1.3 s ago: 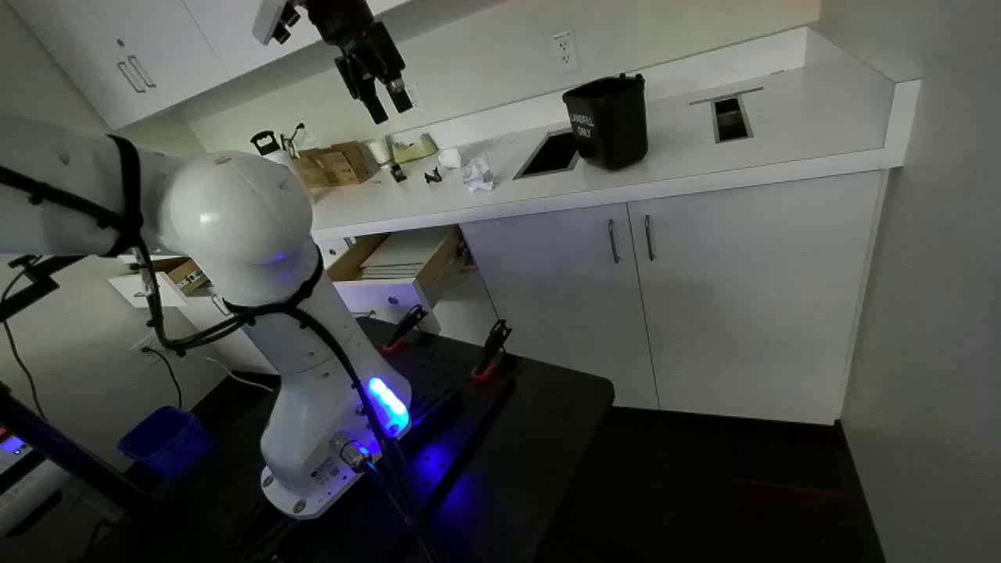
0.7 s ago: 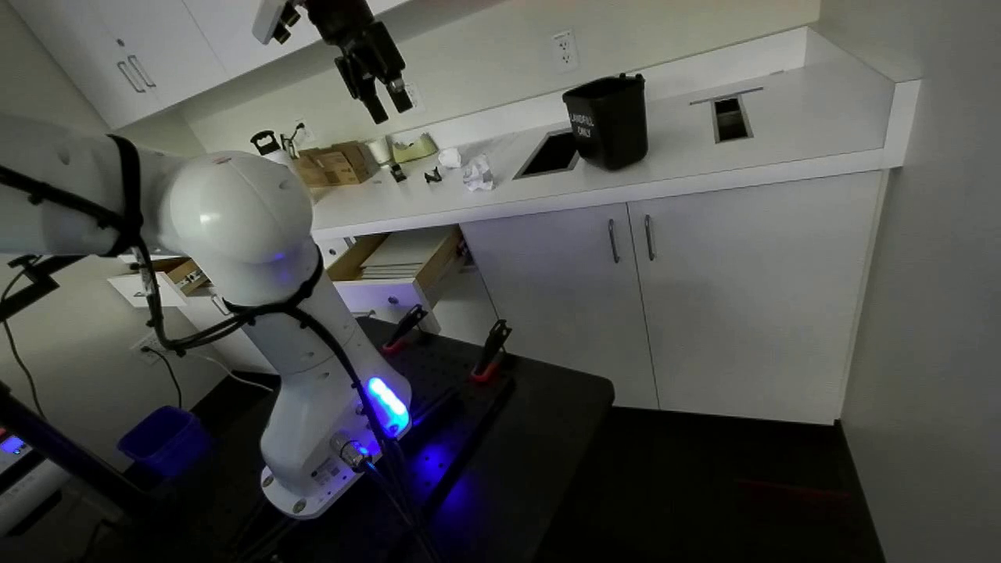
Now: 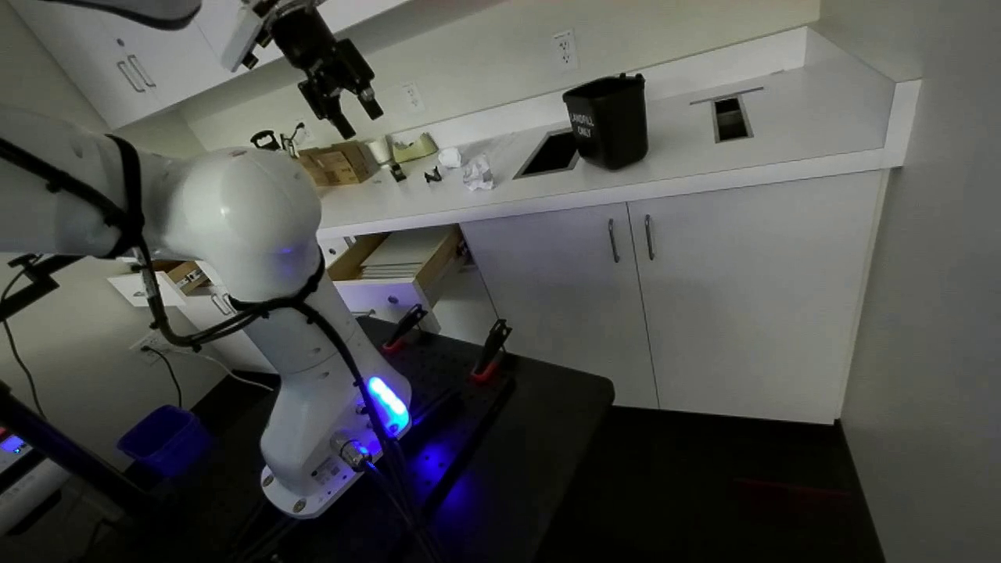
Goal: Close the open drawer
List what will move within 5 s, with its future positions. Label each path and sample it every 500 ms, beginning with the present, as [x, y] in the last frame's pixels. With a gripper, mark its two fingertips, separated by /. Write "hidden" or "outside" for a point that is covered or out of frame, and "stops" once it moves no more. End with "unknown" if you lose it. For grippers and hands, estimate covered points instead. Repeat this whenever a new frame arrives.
gripper: [378, 119]/[352, 137] [337, 170]/[307, 193] [336, 176]/[305, 200] [329, 192]/[302, 224] [313, 226]/[292, 259] [313, 226]/[292, 259] [306, 245]/[292, 272] [307, 271]/[304, 278] [317, 307]/[317, 307] [335, 308]/[335, 308] [346, 296]/[346, 296]

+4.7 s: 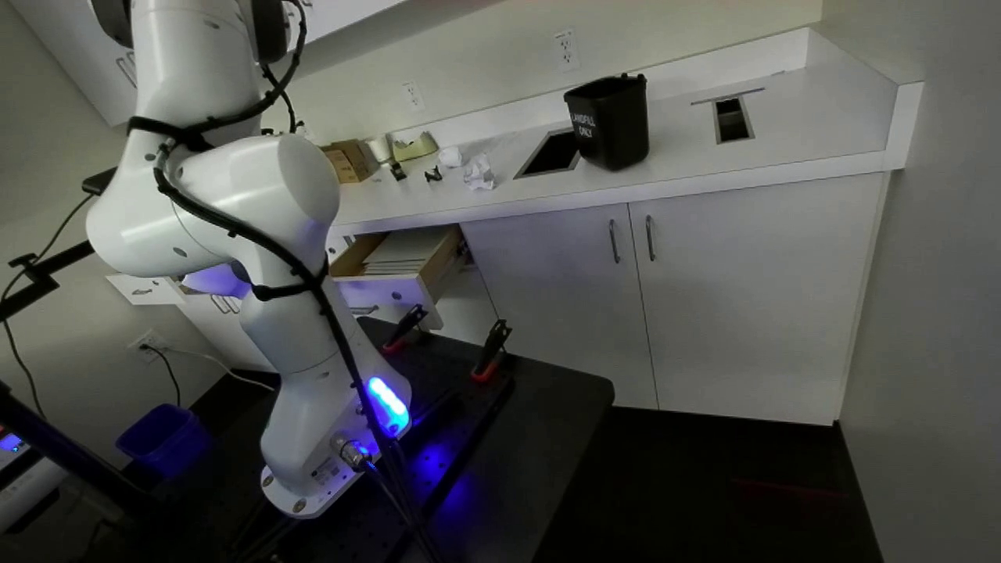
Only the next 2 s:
wooden drawer with white front: [394, 271] [399, 265] [405, 257] [410, 251] [410, 250]
gripper: [339, 305]/[339, 305] [355, 288]/[355, 288] [391, 261]/[391, 261] [401, 245]/[401, 245] [335, 254]/[335, 255]

